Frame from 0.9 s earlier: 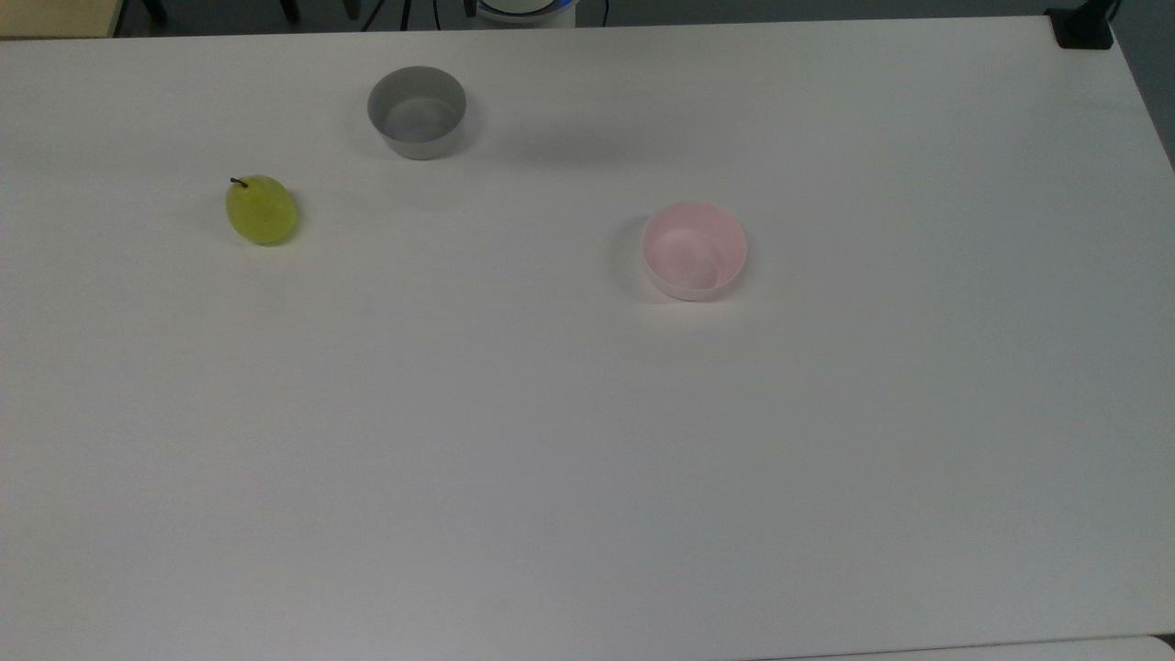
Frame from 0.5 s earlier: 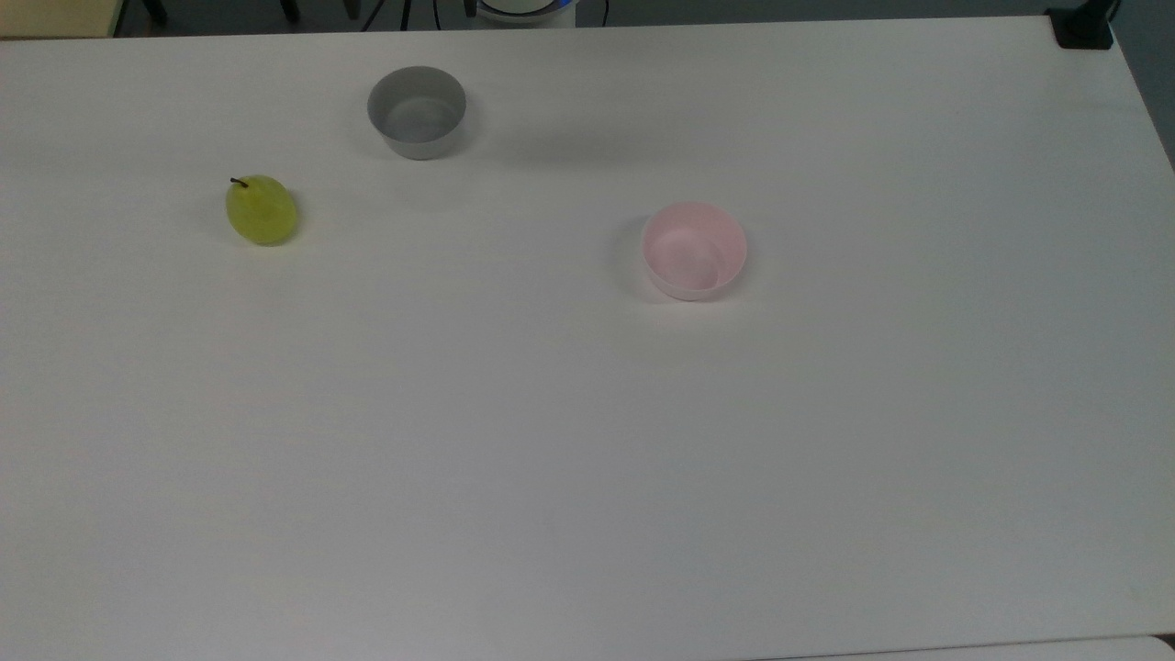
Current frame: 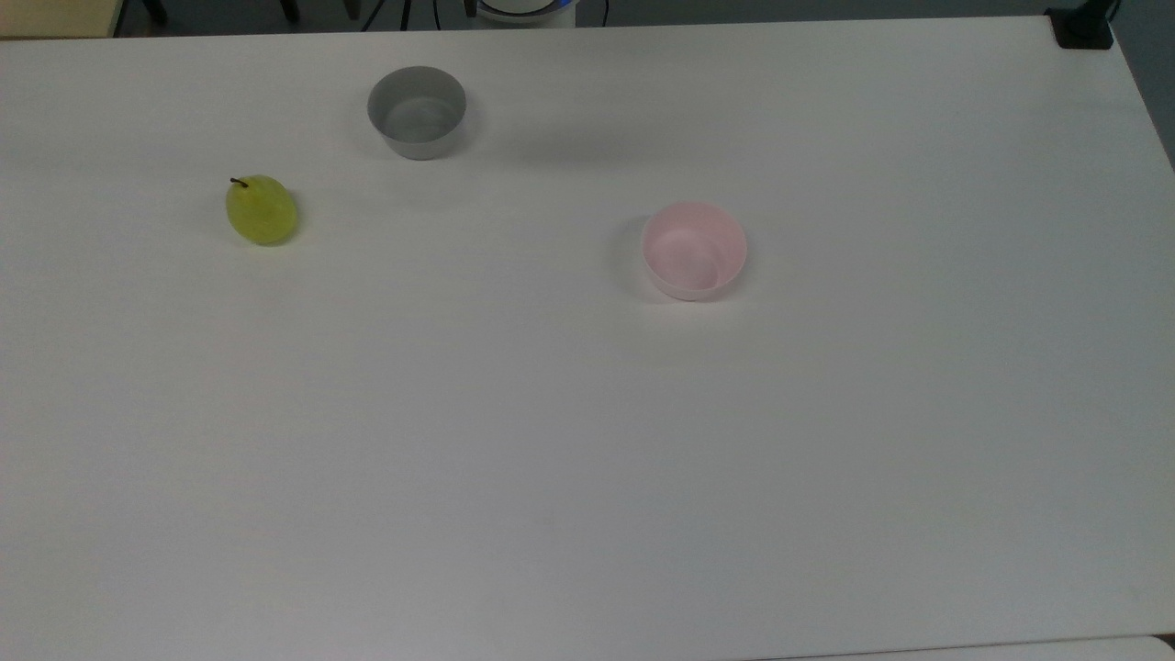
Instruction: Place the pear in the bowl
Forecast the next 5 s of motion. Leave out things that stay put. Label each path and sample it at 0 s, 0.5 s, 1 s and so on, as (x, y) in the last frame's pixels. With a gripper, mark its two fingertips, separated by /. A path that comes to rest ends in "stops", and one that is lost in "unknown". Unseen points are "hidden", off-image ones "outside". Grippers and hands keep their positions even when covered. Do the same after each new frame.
green pear: (262, 209) (262, 209) (262, 209) (262, 209) (262, 209) (262, 209) (260, 210) (256, 208) (245, 173) (251, 105) (315, 53)
black robot gripper: outside outside outside outside outside (189, 181)/(280, 166) (205, 204)/(284, 192) (218, 208)/(283, 198) (208, 173)/(277, 164) (208, 107)/(286, 96) (268, 54)/(353, 42)

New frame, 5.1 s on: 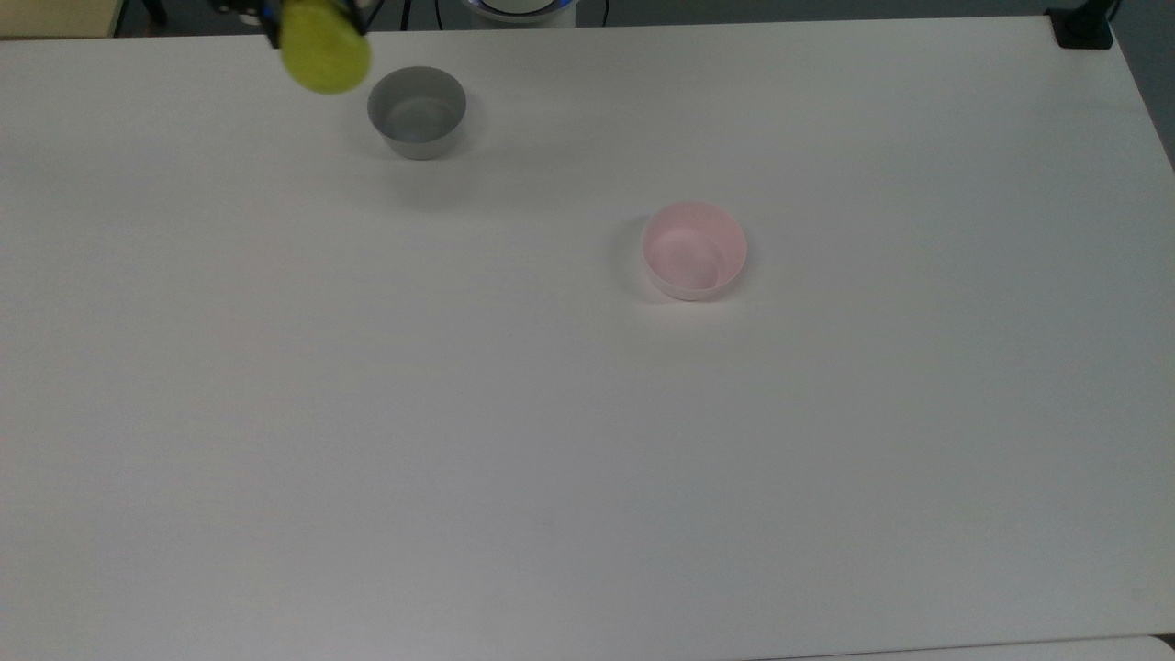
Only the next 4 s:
green pear: (323, 46) (506, 74) (622, 174) (686, 235) (695, 247) stops
black robot gripper: (275, 48)/(362, 35) (462, 81)/(544, 59) (584, 181)/(653, 159) (651, 238)/(712, 218) (662, 250)/(725, 231) (652, 250)/(731, 230) (611, 222)/(700, 207) (488, 126)/(591, 128) (420, 73)/(531, 84)

